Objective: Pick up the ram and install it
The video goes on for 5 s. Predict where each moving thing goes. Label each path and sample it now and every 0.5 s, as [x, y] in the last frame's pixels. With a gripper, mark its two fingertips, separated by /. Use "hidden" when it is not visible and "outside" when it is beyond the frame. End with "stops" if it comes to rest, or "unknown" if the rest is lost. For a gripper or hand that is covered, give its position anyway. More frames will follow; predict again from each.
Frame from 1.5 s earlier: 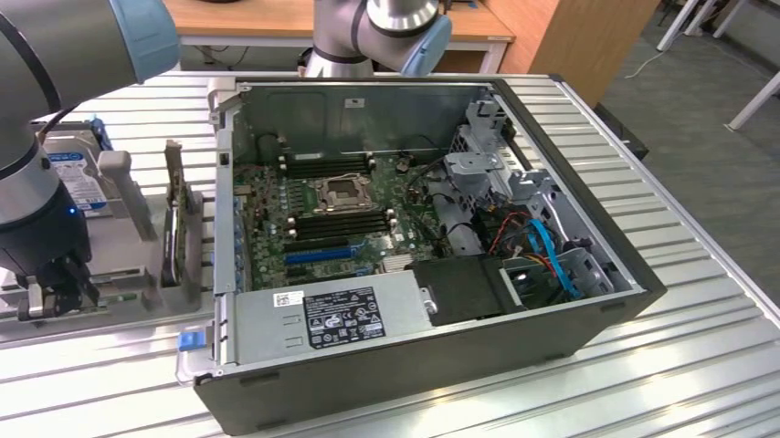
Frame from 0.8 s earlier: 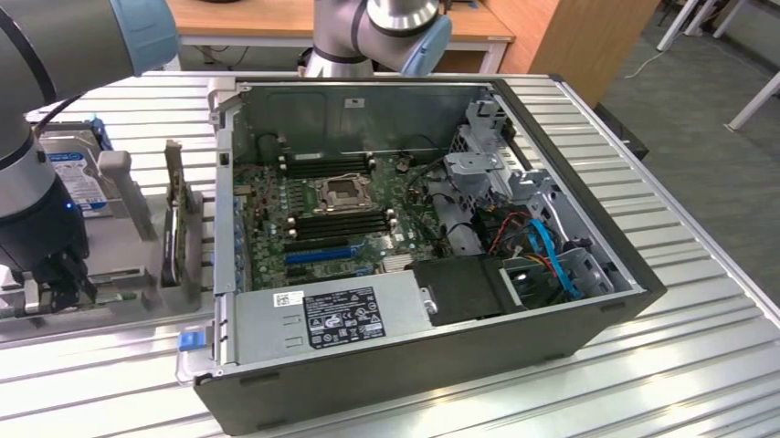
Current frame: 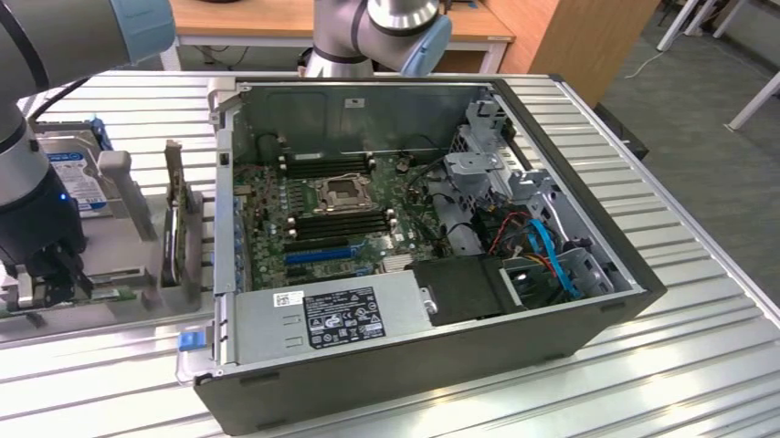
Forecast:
green RAM stick: [56, 302] [53, 298] [49, 293] [46, 289] [42, 284] [37, 279] [33, 273] [27, 265] [20, 257] [14, 250] [9, 246]
black two-finger gripper: [62, 302]/[65, 296] [58, 297]/[60, 291] [53, 292]/[55, 286] [48, 287]/[51, 281] [43, 282]/[45, 276] [36, 275]/[39, 269] [28, 267]/[32, 261] [20, 258]/[24, 252] [13, 249]/[16, 243] [6, 239]/[10, 233] [2, 232]/[5, 226]

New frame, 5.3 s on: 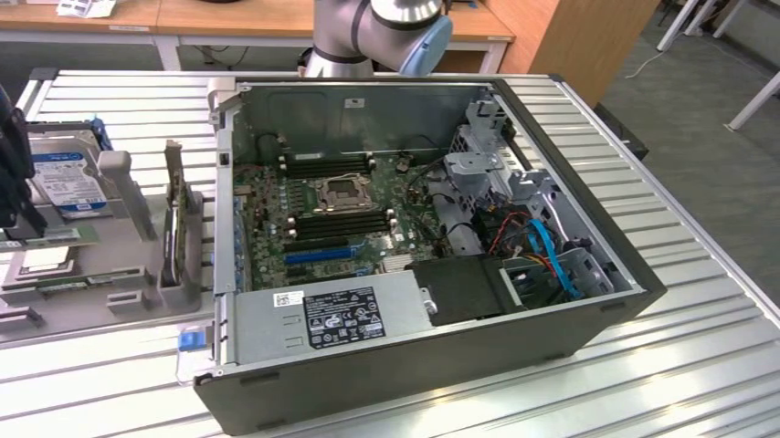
green RAM stick: [5, 242] [1, 236] [0, 229] [0, 222] [0, 213] [0, 203] [0, 195] [0, 190] [0, 186] [0, 182] [0, 177]
black two-finger gripper: [0, 227]/[2, 221] [0, 220]/[1, 214] [0, 212]/[0, 206] [0, 204]/[0, 197] [0, 194]/[0, 188] [0, 189]/[0, 183] outside outside outside outside outside

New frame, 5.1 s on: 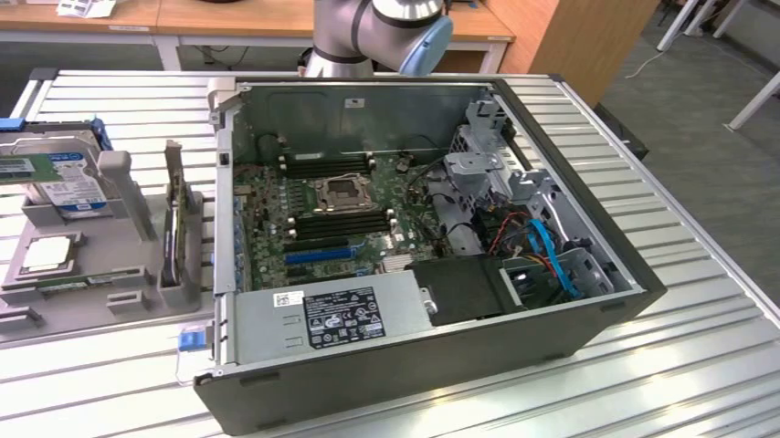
green RAM stick: [0, 176] [0, 176] [0, 176] [0, 176] [2, 175] [7, 173] [11, 172] [15, 171] [24, 169] [37, 167] [50, 166]
black two-finger gripper: outside outside outside [0, 168]/[0, 162] [5, 168]/[6, 161] [14, 167]/[16, 161] [23, 166]/[26, 160] [32, 166]/[35, 160] [45, 164]/[49, 158] [61, 163]/[64, 157] [74, 163]/[78, 156]

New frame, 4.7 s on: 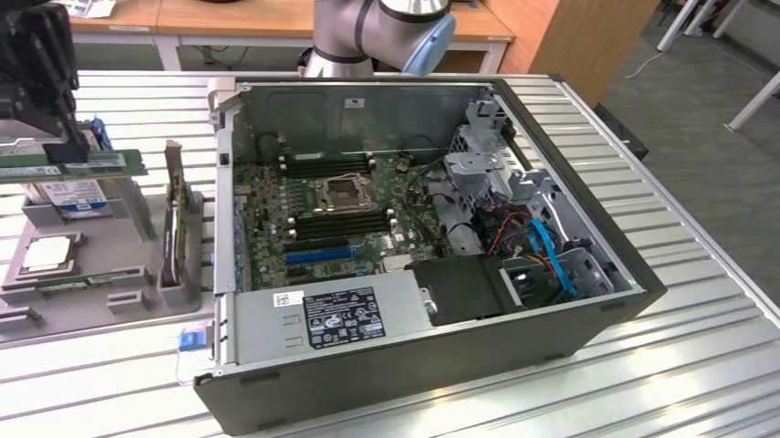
green RAM stick: [43, 167] [55, 166] [68, 165] [83, 163] [100, 163] [118, 163] [136, 162] [154, 161] [171, 160] [184, 159] [198, 159]
black two-finger gripper: [67, 163]/[71, 157] [79, 162]/[83, 156] [92, 161]/[95, 155] [105, 161]/[107, 155] [127, 160]/[129, 154] [147, 159]/[150, 153] [165, 158]/[167, 152] [183, 158]/[185, 151] [200, 157]/[201, 151] [214, 156]/[215, 150] [227, 156]/[229, 150]

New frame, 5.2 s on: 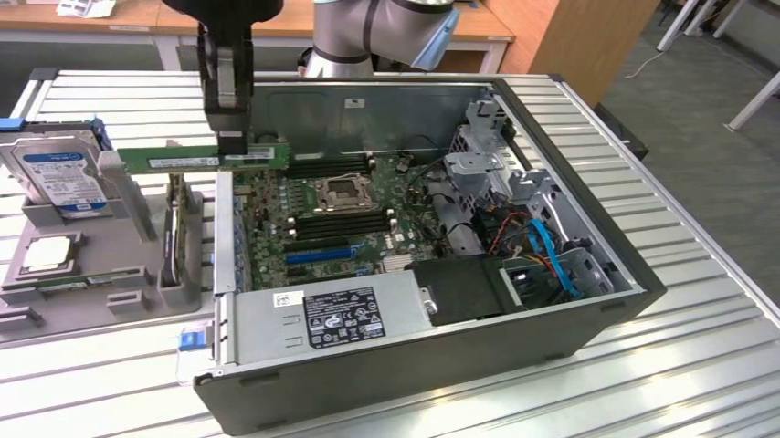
green RAM stick: [204, 158] [205, 158] [207, 159] [211, 159] [225, 159] [239, 158] [253, 157] [267, 156] [286, 155] [308, 155] [327, 154]
black two-finger gripper: [233, 156]/[234, 150] [233, 156]/[234, 150] [235, 156]/[236, 150] [238, 156]/[239, 150] [252, 155]/[253, 149] [266, 154]/[267, 148] [281, 153]/[281, 147] [295, 152]/[295, 146] [314, 151]/[314, 145] [338, 150]/[338, 144] [356, 149]/[355, 143]

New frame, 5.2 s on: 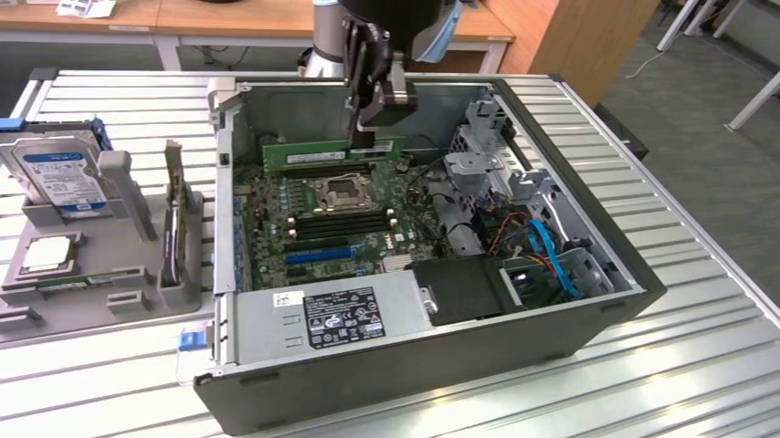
green RAM stick: [334, 153] [338, 153] [340, 153] [340, 152] [339, 149] [338, 146] [337, 142] [336, 139] [335, 136] stops
black two-finger gripper: [363, 148]/[362, 142] [368, 148]/[367, 142] [370, 148]/[369, 142] [370, 148]/[369, 142] [369, 145]/[368, 139] [367, 141]/[366, 136] [366, 138]/[364, 133] [364, 134]/[363, 130] [362, 132]/[361, 127] [360, 129]/[359, 124] [358, 126]/[357, 121]

